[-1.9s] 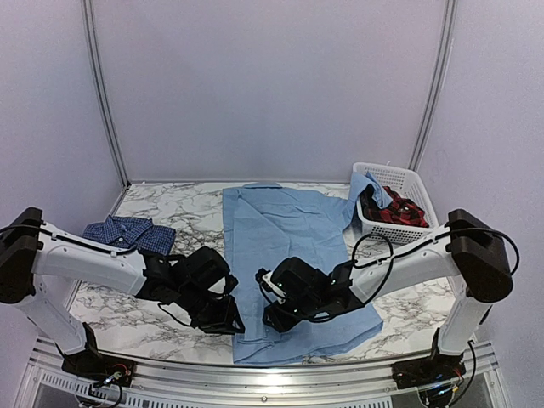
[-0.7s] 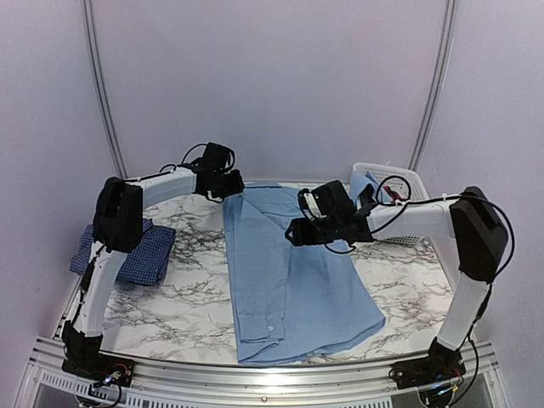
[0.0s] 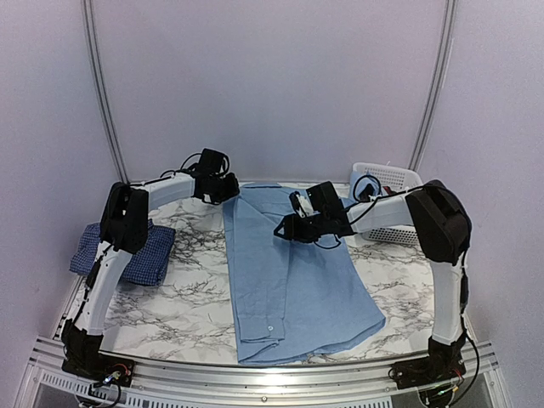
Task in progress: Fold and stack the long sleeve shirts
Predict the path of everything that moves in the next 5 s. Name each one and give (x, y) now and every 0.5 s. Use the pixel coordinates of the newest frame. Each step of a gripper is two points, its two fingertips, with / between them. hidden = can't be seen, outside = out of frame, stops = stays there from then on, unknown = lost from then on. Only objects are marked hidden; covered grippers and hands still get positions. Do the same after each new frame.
light blue long sleeve shirt: (294, 269) (293, 268) (292, 268) (292, 268) (292, 268) (288, 265) (276, 258) (264, 250) (256, 246) stops
robot's left gripper: (235, 192)/(237, 191) (234, 186)/(234, 186) (225, 196)/(236, 187) (212, 205)/(222, 197) (223, 240)/(234, 234) (227, 242)/(229, 241) (200, 222)/(200, 222) (195, 216)/(203, 212) (206, 227)/(215, 225) (196, 280)/(205, 278) (220, 278)/(230, 277)
robot's right gripper: (276, 232)/(287, 234) (283, 234)/(283, 234) (284, 236)/(297, 237) (271, 221)/(279, 220) (271, 239)/(281, 238) (272, 224)/(283, 223) (283, 237)/(294, 235) (288, 280)/(301, 275) (289, 312)/(300, 306) (292, 277)/(305, 273) (355, 198)/(373, 203)

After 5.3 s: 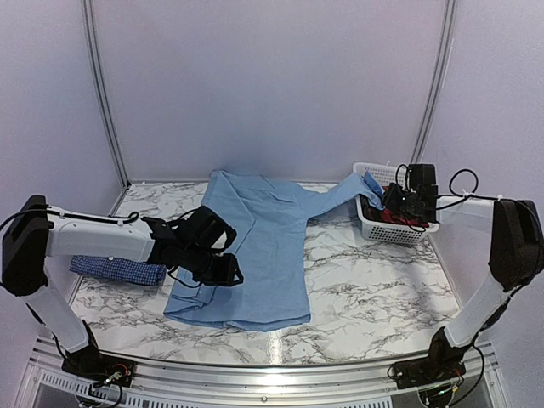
light blue long sleeve shirt: (256, 247) (256, 247) (256, 247) (256, 247) (255, 247) (257, 251) (263, 260) (262, 258) (255, 258) (246, 255) (240, 258)
robot's left gripper: (232, 281)/(242, 281) (251, 284)/(261, 285) (270, 287)/(280, 290) (296, 306)/(306, 310) (304, 311)/(315, 315) (306, 315)/(306, 315) (312, 323)/(312, 323) (275, 314)/(275, 314) (243, 314)/(243, 314) (221, 309)/(221, 309) (209, 319)/(209, 319)
robot's right gripper: (382, 195)/(398, 203) (379, 189)/(393, 197) (382, 196)/(388, 199) (390, 177)/(390, 177) (384, 144)/(384, 144) (383, 134)/(383, 134) (393, 130)/(393, 130) (348, 119)/(348, 119) (274, 123)/(274, 123) (251, 106)/(251, 106) (245, 117)/(245, 117)

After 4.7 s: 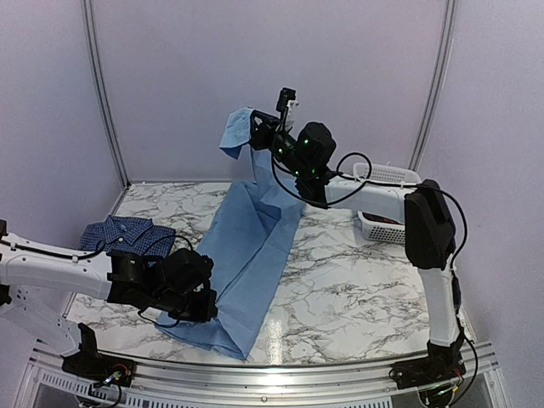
light blue long sleeve shirt: (244, 255) (238, 260) (233, 267) (238, 268) (247, 266) (255, 263) stops
robot's left gripper: (216, 312)/(216, 312) (206, 319)/(206, 319) (199, 329)/(199, 329) (218, 327)/(218, 327) (259, 323)/(260, 324) (251, 308)/(265, 309) (236, 279)/(252, 279) (259, 257)/(273, 255) (268, 255)/(279, 248) (277, 249)/(278, 248) (278, 227)/(278, 227)
robot's right gripper: (247, 112)/(247, 112) (243, 114)/(243, 114) (254, 157)/(254, 157) (272, 199)/(272, 199) (302, 205)/(302, 205) (294, 220)/(294, 220) (292, 254)/(306, 256) (296, 218)/(313, 216) (304, 230)/(321, 227) (309, 230)/(326, 227) (313, 227)/(330, 225)

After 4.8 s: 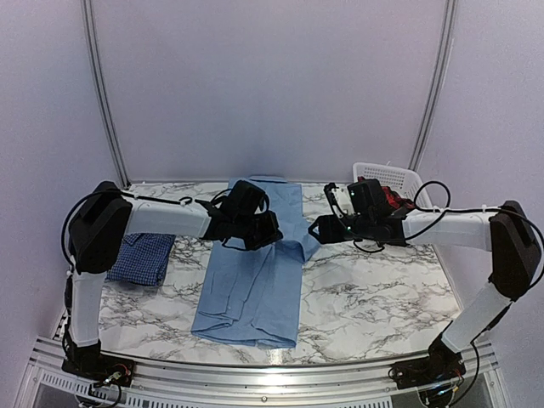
robot's left gripper: (281, 236)/(281, 236) (272, 195)/(272, 195) (288, 236)/(288, 236) (284, 301)/(290, 309) (245, 260)/(259, 262) (240, 243)/(255, 240) (242, 238)/(254, 234) (246, 235)/(252, 233) (246, 224)/(246, 224) (239, 223)/(249, 217) (225, 220)/(236, 214)
robot's right gripper: (310, 230)/(327, 228) (312, 215)/(330, 213) (312, 209)/(329, 209) (317, 234)/(334, 232) (306, 284)/(320, 278) (290, 304)/(305, 296) (287, 311)/(302, 303) (288, 306)/(288, 306) (276, 295)/(277, 294) (265, 299)/(282, 291) (274, 296)/(282, 292)

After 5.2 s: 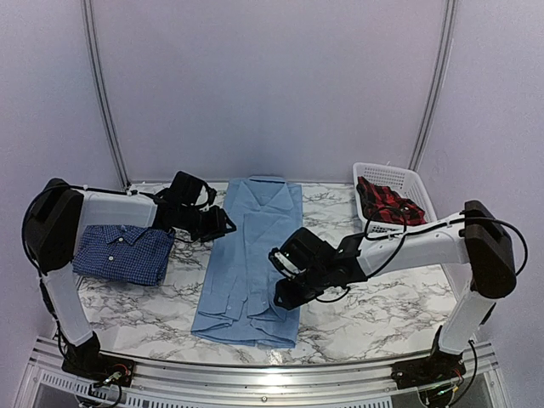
robot's left gripper: (225, 234)/(236, 229) (239, 251)/(248, 248) (242, 268)/(249, 267) (238, 274)/(245, 273) (237, 275)/(244, 274) (237, 277)/(244, 277) (249, 283)/(253, 283) (253, 287)/(255, 287) (253, 289)/(255, 289) (253, 285)/(256, 285) (262, 283)/(266, 283)
robot's right gripper: (275, 303)/(284, 299) (272, 311)/(286, 304) (269, 305)/(286, 297) (266, 307)/(285, 297) (271, 290)/(291, 284) (269, 287)/(289, 282) (267, 277)/(287, 272) (267, 282)/(287, 276) (280, 283)/(295, 278) (283, 286)/(296, 281) (280, 306)/(293, 299)

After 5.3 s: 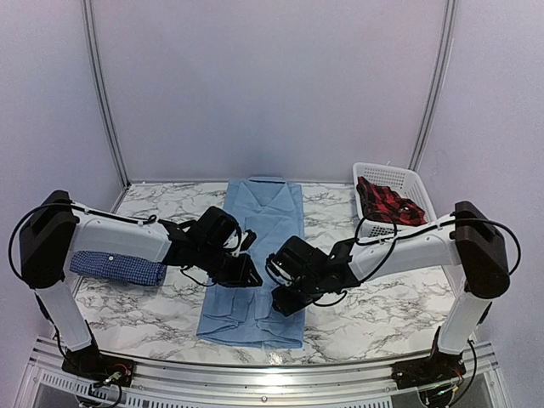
robot's left gripper: (256, 284)/(262, 284) (251, 290)/(259, 290) (250, 291)/(257, 291) (247, 298)/(256, 298) (253, 298)/(255, 298) stops
robot's right gripper: (274, 307)/(289, 300) (263, 304)/(281, 296) (268, 301)/(281, 295) (262, 306)/(282, 298) (262, 305)/(280, 298) (266, 311)/(278, 306) (274, 304)/(274, 304) (282, 303)/(282, 303) (265, 312)/(277, 307) (269, 315)/(275, 312) (280, 307)/(280, 307)

